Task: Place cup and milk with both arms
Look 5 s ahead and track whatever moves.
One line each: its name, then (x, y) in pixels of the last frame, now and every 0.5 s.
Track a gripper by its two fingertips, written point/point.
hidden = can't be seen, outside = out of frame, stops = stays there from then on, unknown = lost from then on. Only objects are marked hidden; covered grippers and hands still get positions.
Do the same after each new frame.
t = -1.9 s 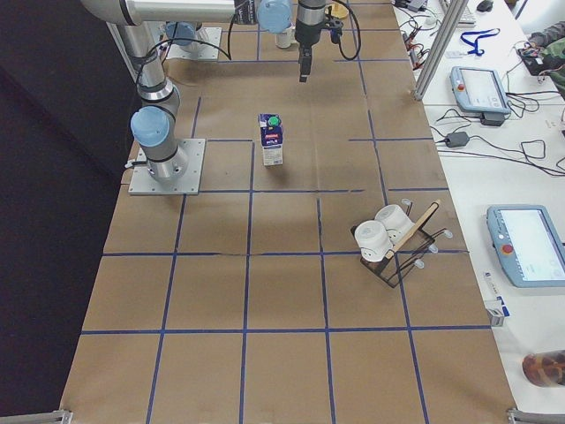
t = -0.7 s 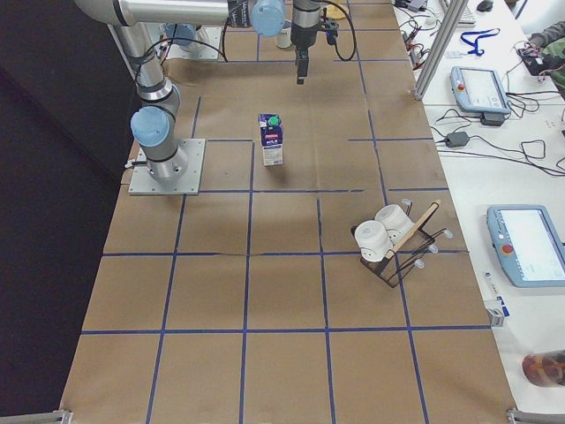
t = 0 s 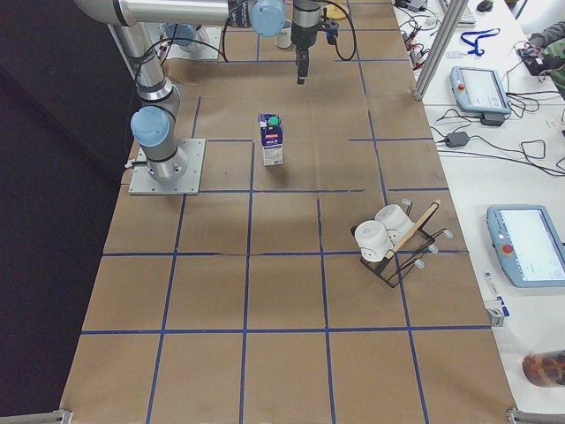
white mug: (283, 37) (283, 37) (283, 37) (283, 37) (283, 37) (283, 37) hidden hidden hidden hidden (337, 61)
robot's left gripper: outside outside outside/(293, 9) (287, 7)/(286, 16) (287, 13)/(286, 21) (288, 19)/(287, 27) (287, 24)/(286, 30) (288, 25)/(288, 25) (311, 19)/(311, 19) (331, 38)/(331, 39) (340, 56)/(340, 56)

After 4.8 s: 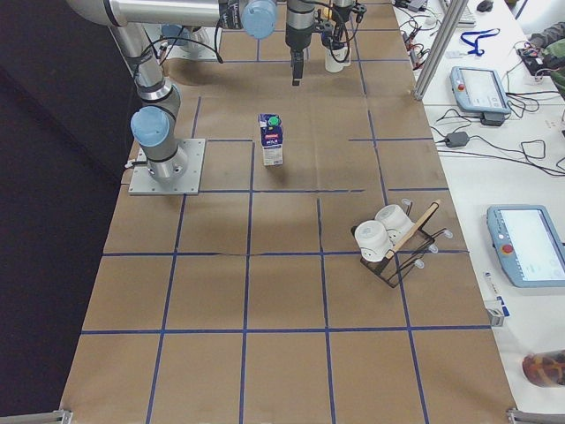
white mug: (335, 57) (339, 65) (342, 72) (343, 77) stops
robot's left gripper: (336, 50)/(336, 50) (344, 62)/(344, 62) (343, 67)/(343, 68) (343, 69)/(343, 69) (342, 70)/(342, 70) (342, 70)/(341, 72) (342, 62)/(340, 72) (338, 37)/(335, 50) (320, 3)/(318, 15) outside outside
robot's right gripper: (294, 68)/(295, 85) (294, 68)/(295, 86) (294, 68)/(295, 86) (294, 68)/(295, 86) (294, 68)/(295, 86) (294, 69)/(295, 86) (295, 73)/(296, 90) (289, 80)/(292, 98) (279, 88)/(282, 107) (271, 96)/(274, 115) (269, 107)/(274, 125)

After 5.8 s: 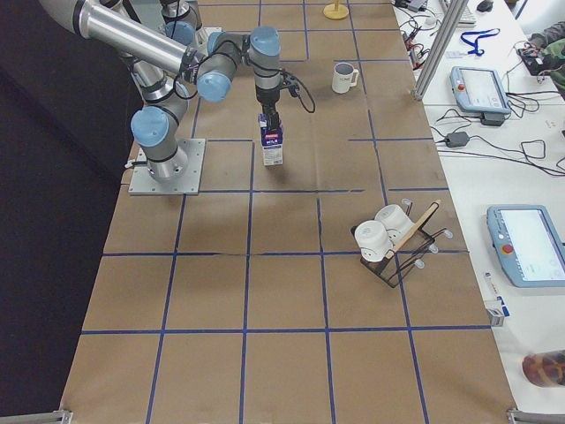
blue and white milk carton: (271, 139) (272, 138) (275, 135) (284, 127) (299, 115) (320, 100) (341, 84) (348, 80) stops
robot's right gripper: (266, 115)/(272, 133) (270, 121)/(273, 134) (274, 121)/(276, 131) (284, 111)/(286, 122) (294, 100)/(295, 111) (324, 81)/(326, 91) (350, 64)/(352, 73) (352, 67)/(354, 75) (353, 69)/(355, 78) (354, 62)/(359, 76) (351, 51)/(355, 66)

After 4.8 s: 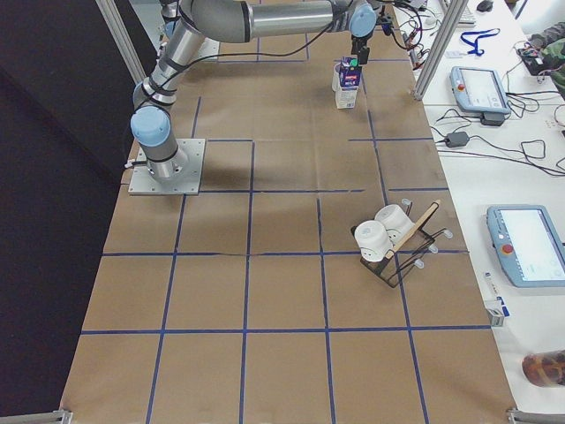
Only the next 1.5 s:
robot's right gripper: (354, 56)/(358, 71) (343, 51)/(348, 66) (318, 57)/(322, 74) (293, 62)/(295, 79)

